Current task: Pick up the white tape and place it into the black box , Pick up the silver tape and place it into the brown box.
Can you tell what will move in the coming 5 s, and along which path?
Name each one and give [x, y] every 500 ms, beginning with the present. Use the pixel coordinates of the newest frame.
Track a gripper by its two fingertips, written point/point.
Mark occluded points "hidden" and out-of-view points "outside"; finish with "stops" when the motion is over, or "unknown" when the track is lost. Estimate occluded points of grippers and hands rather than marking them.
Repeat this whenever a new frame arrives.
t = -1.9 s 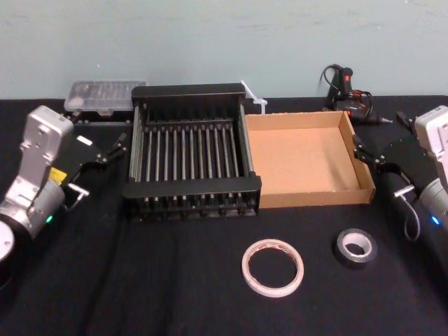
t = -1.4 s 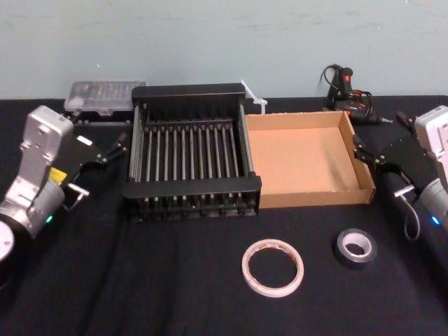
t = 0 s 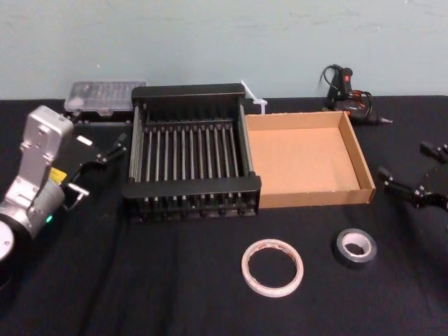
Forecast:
silver tape roll: [354, 249] [354, 249] [354, 249] [354, 249] [354, 249] [354, 249] [354, 249] [353, 248] [352, 248] [354, 242] [357, 235]
robot's right gripper: [382, 169]/[422, 147] [374, 206]/[410, 183] [369, 226]/[402, 203] [362, 234]/[394, 212] [358, 239]/[390, 218] [354, 241]/[385, 220] [353, 242]/[383, 222] [353, 242]/[383, 222] [356, 239]/[379, 224] [364, 235]/[373, 229] [367, 234]/[372, 230]

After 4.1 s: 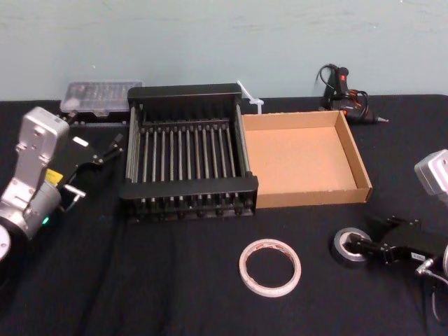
silver tape roll: [352, 248] [355, 241] [358, 233] [361, 226] [355, 190] [344, 164] [335, 162] [332, 172] [331, 176] stops
robot's right gripper: [357, 238]/[378, 224] [366, 234]/[372, 229] [366, 234]/[372, 230] [368, 217]/[373, 213] [364, 180]/[369, 177] [353, 154]/[359, 151] [343, 153]/[349, 151] [344, 153]/[350, 151] [336, 156]/[355, 147] [329, 159]/[362, 144] [329, 162]/[362, 146]

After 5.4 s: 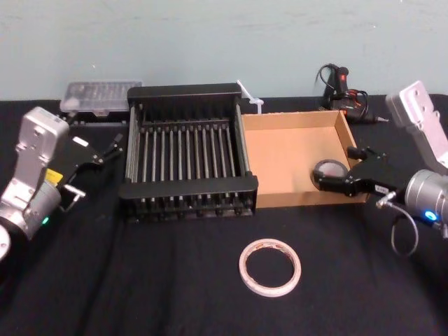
robot's right gripper: [321, 173]/[354, 155] [298, 207]/[326, 182] [284, 232]/[309, 203] [276, 252]/[298, 219] [273, 265]/[293, 230] [271, 269]/[291, 236] [271, 272]/[291, 239] [271, 271]/[291, 239] [271, 270]/[292, 238] [271, 269]/[291, 239] [275, 262]/[286, 246]

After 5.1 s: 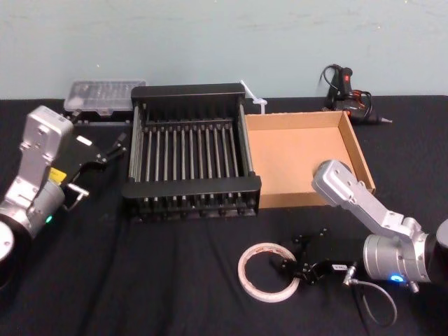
white tape roll: [269, 272] [274, 280] [275, 277] [284, 258] [300, 217] [300, 174] [277, 156] [251, 152] [224, 148] [199, 155] [181, 162]
robot's right gripper: [277, 260]/[286, 247] [282, 255]/[284, 252] [282, 256]/[284, 252] [290, 241]/[293, 237] [319, 202]/[321, 199] [320, 156]/[324, 154] [294, 135]/[298, 133] [257, 127]/[260, 124] [236, 128]/[239, 125] [235, 128]/[240, 123] [227, 134]/[245, 118]

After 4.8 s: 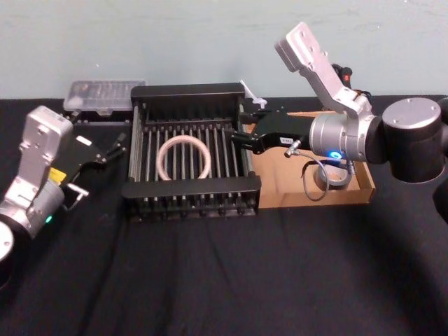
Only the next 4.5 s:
white tape roll: [183, 160] [177, 165] [171, 170] stops
robot's right gripper: [230, 131]/[242, 120] [224, 137]/[249, 115] [228, 135]/[256, 110] [287, 101]/[325, 77] [321, 128]/[360, 105] [326, 135]/[365, 114] stops

